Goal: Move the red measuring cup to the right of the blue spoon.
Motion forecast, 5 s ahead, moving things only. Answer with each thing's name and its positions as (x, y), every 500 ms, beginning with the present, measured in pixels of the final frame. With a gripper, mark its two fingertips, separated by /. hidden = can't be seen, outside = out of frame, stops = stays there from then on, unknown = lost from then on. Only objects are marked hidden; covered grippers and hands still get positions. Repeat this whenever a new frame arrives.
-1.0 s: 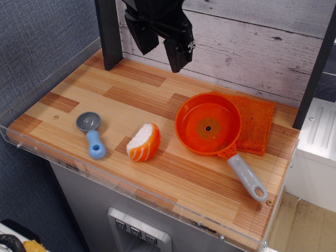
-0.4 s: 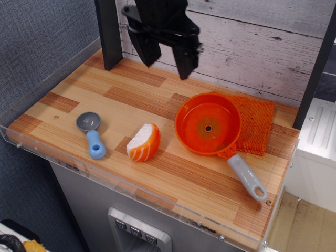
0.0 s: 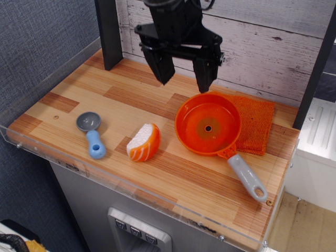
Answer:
red-orange pan with gray handle: (215, 135) (215, 135) (215, 135) (216, 136) (219, 144) (226, 128) (228, 69) (182, 45) (131, 48) (132, 82) (134, 103)
black robot gripper: (164, 84)/(203, 92) (158, 107)/(194, 117) (159, 118)/(192, 128) (170, 124)/(192, 132) (178, 132)/(186, 135) (185, 112)/(192, 116) (183, 51)/(192, 56) (139, 32)/(148, 37) (93, 37)/(101, 41) (98, 72)/(105, 77) (103, 96)/(111, 100)

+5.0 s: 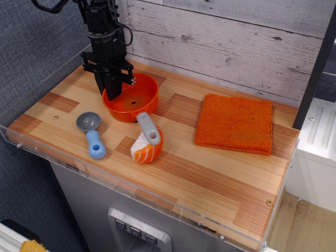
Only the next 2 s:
black robot gripper: (103, 96)/(111, 100) (100, 87)/(115, 93) (95, 72)/(121, 81) (102, 34)/(129, 45) (127, 9)/(153, 22)

